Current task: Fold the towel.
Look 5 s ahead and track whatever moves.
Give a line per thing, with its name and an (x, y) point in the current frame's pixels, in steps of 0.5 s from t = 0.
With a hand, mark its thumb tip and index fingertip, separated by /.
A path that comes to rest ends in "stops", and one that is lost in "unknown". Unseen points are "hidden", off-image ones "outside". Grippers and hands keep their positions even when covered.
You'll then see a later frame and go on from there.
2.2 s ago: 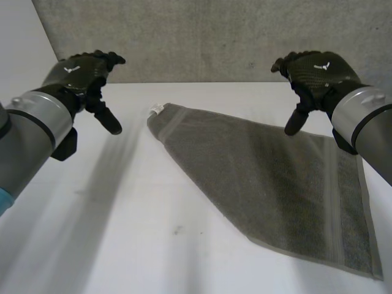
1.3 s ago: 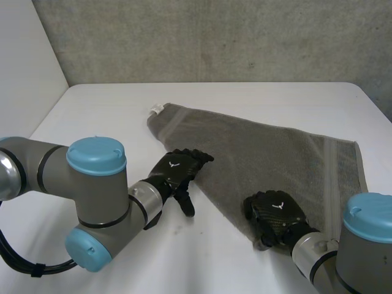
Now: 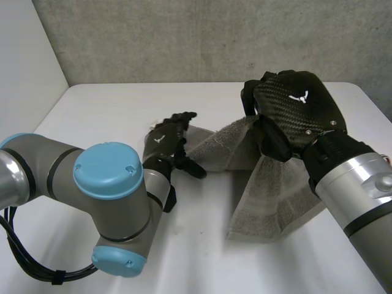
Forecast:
grey towel: (260, 168) (252, 170) (211, 161) (202, 129) (194, 86) (181, 160) (181, 175) stops
left robot hand: (203, 175)/(195, 115) (162, 142)/(163, 129) (130, 124)/(138, 111) (125, 103)/(130, 91) (117, 62)/(119, 47) (127, 122)/(130, 110) (130, 143)/(134, 118) (137, 156)/(140, 110) (142, 163)/(148, 121) (142, 164)/(148, 134) (143, 166)/(148, 146)
right robot hand: (258, 127)/(250, 115) (261, 119)/(255, 106) (281, 115)/(273, 105) (279, 91)/(270, 80) (290, 47)/(280, 35) (263, 116)/(254, 103) (245, 143)/(233, 116) (254, 159)/(236, 108) (265, 179)/(248, 122) (258, 186)/(244, 131) (251, 192)/(241, 139)

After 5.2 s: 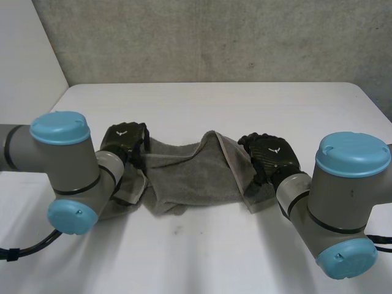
grey towel: (181, 178) (181, 178) (179, 176) (171, 168) (163, 161) (159, 160) (163, 167) (169, 174) (164, 172) (172, 166) (193, 165)
left robot hand: (143, 167)/(148, 151) (145, 168)/(148, 154) (139, 159)/(143, 145) (119, 121)/(124, 109) (103, 102)/(107, 90) (88, 99)/(92, 88) (87, 121)/(92, 111) (102, 142)/(111, 131) (108, 139)/(119, 125) (102, 144)/(111, 132) (108, 154)/(114, 145)
right robot hand: (248, 194)/(239, 143) (251, 198)/(241, 149) (248, 194)/(239, 145) (234, 172)/(233, 120) (240, 168)/(244, 123) (267, 153)/(268, 126) (285, 152)/(278, 126) (245, 171)/(225, 123) (199, 159)/(176, 126) (220, 127)/(210, 114) (253, 127)/(244, 116)

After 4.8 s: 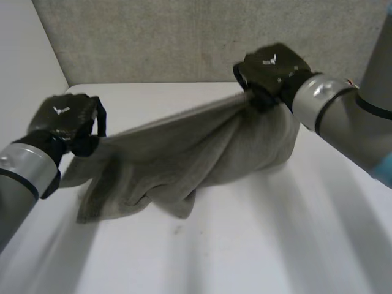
grey towel: (187, 153) (202, 184) (179, 93) (187, 126) (197, 174) (190, 170) (190, 170) (190, 169) (195, 161) (211, 129) (223, 150)
left robot hand: (96, 144)/(102, 135) (126, 170)/(132, 159) (103, 70)/(108, 59) (105, 123)/(111, 114) (110, 189)/(117, 182) (100, 187)/(106, 179) (99, 186)/(105, 178) (99, 187)/(106, 180) (93, 184)/(99, 177) (61, 125)/(67, 116) (78, 108)/(84, 100)
right robot hand: (254, 101)/(246, 90) (252, 167)/(241, 154) (253, 92)/(240, 76) (254, 176)/(231, 146) (251, 251)/(217, 209) (240, 187)/(199, 150) (229, 179)/(191, 156) (221, 178)/(198, 165) (268, 136)/(252, 123) (352, 55)/(346, 42) (365, 73)/(356, 60)

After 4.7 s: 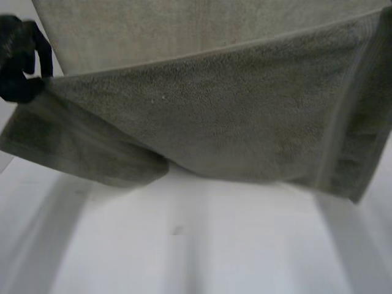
grey towel: (221, 110) (225, 176) (208, 15) (197, 152) (205, 166) (206, 182) (201, 193) (201, 193) (201, 193) (203, 189) (207, 182)
left robot hand: (42, 87)/(47, 77) (102, 121)/(109, 115) outside (97, 187)/(104, 183) (76, 194)/(84, 189) (84, 183)/(92, 179) (112, 177)/(122, 169) (110, 216)/(122, 200) (108, 255)/(122, 231) (108, 246)/(122, 223) (110, 207)/(121, 190)
right robot hand: (391, 15)/(391, 3) (347, 111)/(332, 98) outside (302, 173)/(292, 160) (344, 185)/(332, 171) (354, 185)/(341, 170) (332, 174)/(318, 160) (331, 175)/(318, 160) (330, 176)/(317, 161) (329, 169)/(317, 154) (327, 158)/(316, 143)

